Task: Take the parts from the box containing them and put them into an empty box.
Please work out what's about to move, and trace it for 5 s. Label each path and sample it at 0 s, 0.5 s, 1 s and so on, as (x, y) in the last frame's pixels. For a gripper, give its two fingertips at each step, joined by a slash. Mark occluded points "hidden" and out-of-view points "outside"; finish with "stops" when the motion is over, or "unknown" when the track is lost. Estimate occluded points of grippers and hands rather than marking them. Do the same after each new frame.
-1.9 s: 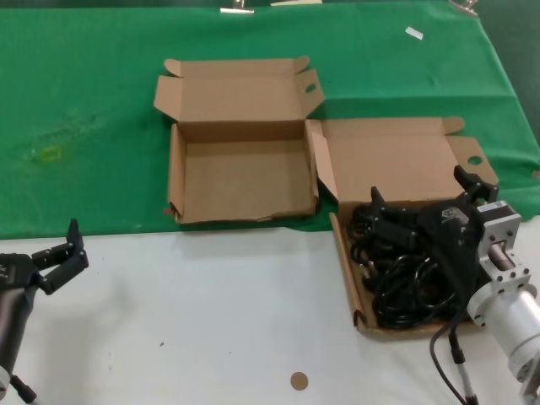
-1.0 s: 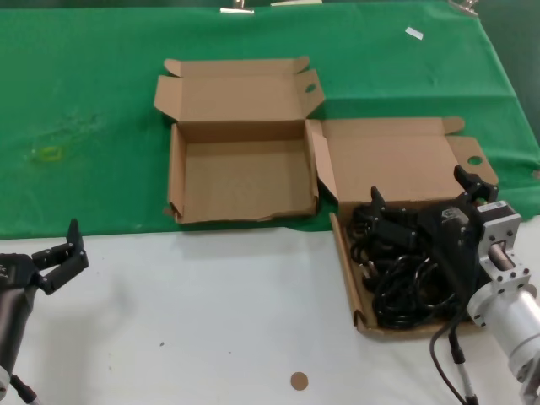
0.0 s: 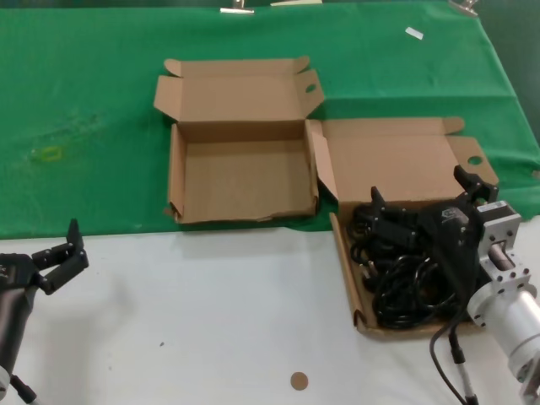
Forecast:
black bundled power cord: (422, 277) (422, 277) (422, 277) (422, 277) (422, 277) (422, 277) (422, 277) (422, 277) (419, 271) (415, 261) (392, 228)
robot's left gripper: outside/(76, 220) outside/(76, 220) outside/(74, 218) (1, 217)/(61, 213) (17, 212)/(47, 210) (28, 210)/(37, 209) stops
robot's right gripper: (378, 193)/(457, 172) (378, 193)/(457, 172) (378, 192)/(458, 171) (392, 203)/(470, 171) (392, 243)/(448, 179) (426, 301)/(446, 219) (448, 302)/(453, 221) (441, 285)/(442, 221) (434, 273)/(434, 234) (433, 262)/(433, 247) (414, 230)/(414, 216)

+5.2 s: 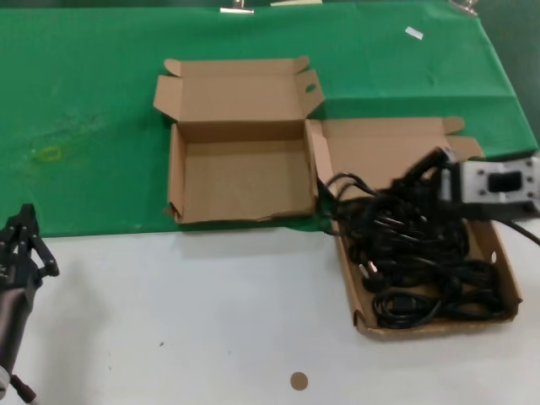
black bundled power cord: (377, 208) (287, 162) (235, 154) (236, 157) (228, 183) stops
robot's left gripper: (29, 209)/(36, 209) (29, 209)/(36, 209) (29, 209)/(36, 209) (29, 209)/(36, 209) (29, 209)/(36, 209) (28, 210)/(37, 209) (16, 212)/(48, 210) outside/(61, 213) outside/(72, 217) outside/(76, 220) outside/(76, 220)
robot's right gripper: (389, 208)/(388, 194) (306, 166)/(306, 153) (254, 158)/(253, 146) (252, 160)/(251, 146) (259, 161)/(259, 137) (251, 174)/(256, 123) (236, 187)/(259, 120) (245, 187)/(290, 123) (281, 184)/(343, 135) (339, 186)/(413, 155) (377, 192)/(457, 171)

